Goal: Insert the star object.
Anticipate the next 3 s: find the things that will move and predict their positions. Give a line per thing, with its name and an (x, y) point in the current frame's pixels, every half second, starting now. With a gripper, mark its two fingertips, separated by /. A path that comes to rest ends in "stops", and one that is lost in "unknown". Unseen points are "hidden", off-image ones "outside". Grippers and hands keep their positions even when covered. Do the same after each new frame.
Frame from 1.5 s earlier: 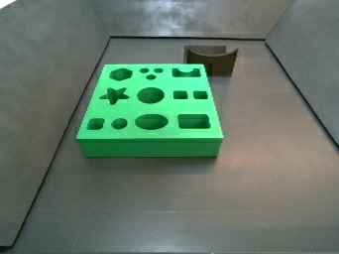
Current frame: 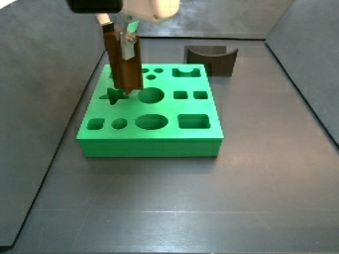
brown star peg: (124, 60) (110, 64) (112, 68) (112, 68) (108, 71) (108, 71) (112, 78)
robot gripper: (129, 59)/(112, 46) (114, 65)/(99, 51) (115, 69)/(102, 55) (115, 69)/(102, 56) (111, 72)/(97, 58) (111, 71)/(98, 58) (115, 79)/(102, 65)

